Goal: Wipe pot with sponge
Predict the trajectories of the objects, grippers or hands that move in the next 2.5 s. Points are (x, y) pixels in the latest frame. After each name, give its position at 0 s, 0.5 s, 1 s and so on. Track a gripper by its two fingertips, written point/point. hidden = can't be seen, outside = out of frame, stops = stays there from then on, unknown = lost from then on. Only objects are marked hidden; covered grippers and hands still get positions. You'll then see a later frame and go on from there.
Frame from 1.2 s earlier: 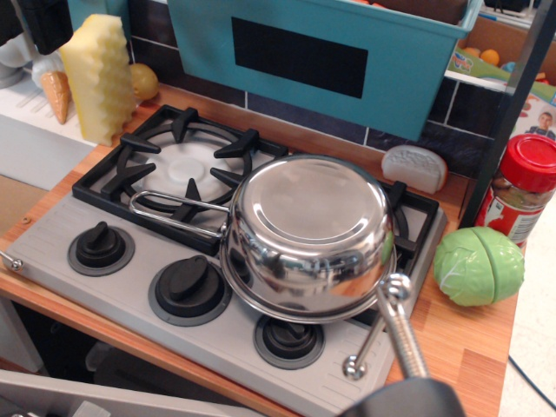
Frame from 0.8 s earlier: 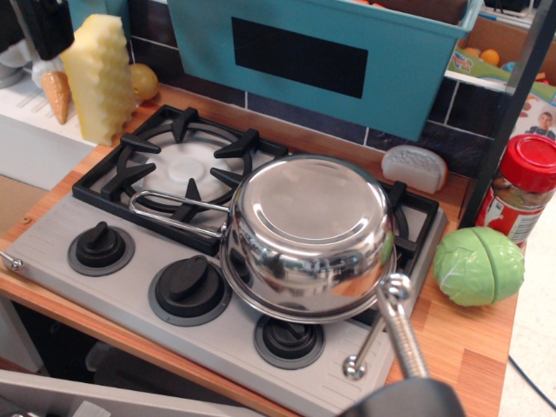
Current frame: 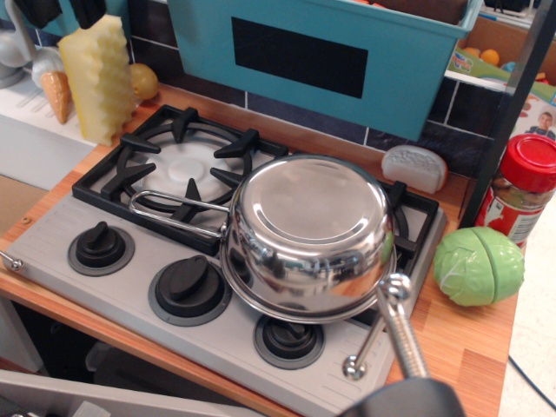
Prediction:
yellow sponge: (99, 80) (100, 82) (101, 83) (104, 78) (113, 43) (169, 42)
black robot gripper: (89, 26)/(42, 25) (104, 49)/(55, 43) (119, 72)/(68, 61) (99, 60)/(76, 48) (63, 10)/(47, 1) outside

